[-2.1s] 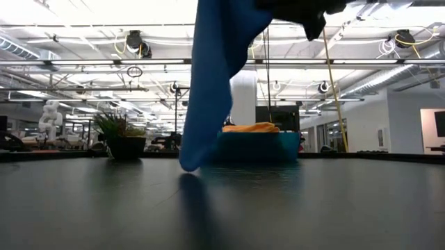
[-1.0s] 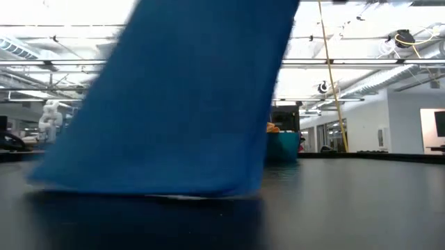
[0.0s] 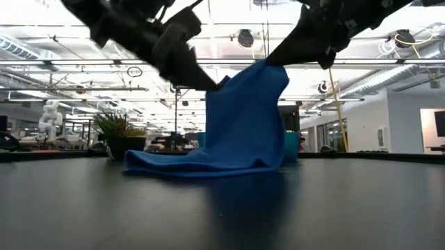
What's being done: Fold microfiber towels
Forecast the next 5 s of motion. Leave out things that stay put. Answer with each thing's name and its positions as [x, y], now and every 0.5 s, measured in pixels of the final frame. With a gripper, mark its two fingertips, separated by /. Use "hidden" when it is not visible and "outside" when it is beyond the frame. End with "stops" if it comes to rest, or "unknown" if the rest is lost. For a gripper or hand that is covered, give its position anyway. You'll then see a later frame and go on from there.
blue microfiber towel: [229, 132] [207, 145] [184, 158] [180, 158] [172, 158] [163, 159] [181, 149] [216, 132] [218, 133] [219, 136] [215, 145]
left gripper: [217, 90]/[220, 86] [189, 110]/[192, 106] [154, 137]/[158, 132] [149, 115]/[150, 111] [148, 105]/[150, 101] [149, 97]/[151, 93] [167, 84]/[169, 80] [197, 67]/[200, 64] [178, 115]/[194, 93] [185, 125]/[197, 111] [188, 129]/[198, 116]
right gripper: [266, 61]/[267, 65] [232, 95]/[234, 100] [196, 126]/[199, 133] [209, 97]/[215, 107] [211, 106]/[216, 114] [210, 125]/[214, 130] [210, 103]/[215, 108] [211, 55]/[217, 61] [216, 57]/[221, 63] [217, 63]/[222, 69] [230, 82]/[231, 94]

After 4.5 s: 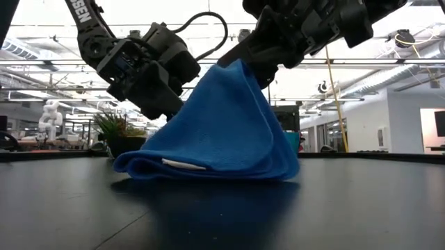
blue microfiber towel: [219, 136] [215, 145] [210, 155] [214, 155] [223, 130] [235, 89] [238, 90] [239, 101] [240, 112] [240, 119] [241, 97]
left gripper: [185, 125]/[197, 111] [188, 129]/[198, 116] [192, 133]/[200, 121] [197, 129]/[204, 118] [203, 103]/[209, 95] [211, 62]/[214, 57] [222, 66]/[224, 63] [224, 79]/[227, 77] [224, 93]/[227, 90] [226, 102]/[229, 99] [226, 80]/[230, 77]
right gripper: [217, 63]/[222, 69] [230, 82]/[231, 94] [243, 101]/[240, 120] [242, 133]/[245, 139] [244, 114]/[249, 115] [249, 59]/[252, 61] [252, 65]/[255, 67] [254, 79]/[256, 82] [254, 93]/[257, 96] [256, 102]/[259, 106] [256, 75]/[259, 79]

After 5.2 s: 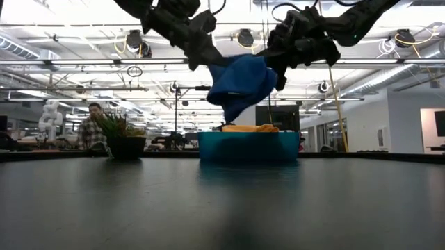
blue microfiber towel: [241, 82] [243, 104] [245, 120] [247, 127] [249, 131] stops
left gripper: [225, 65]/[229, 62] [229, 88]/[233, 85] [231, 108]/[234, 105] [229, 113]/[232, 110] [207, 90]/[210, 87] [159, 50]/[161, 46] [118, 28]/[119, 26] [102, 42]/[103, 38] [103, 60]/[104, 57] [99, 58]/[100, 54] [97, 56]/[98, 52]
right gripper: [254, 56]/[258, 60] [258, 84]/[261, 88] [263, 105]/[265, 108] [266, 110]/[271, 117] [278, 95]/[284, 105] [307, 61]/[310, 67] [330, 42]/[331, 45] [334, 39]/[334, 42] [335, 63]/[337, 66] stops

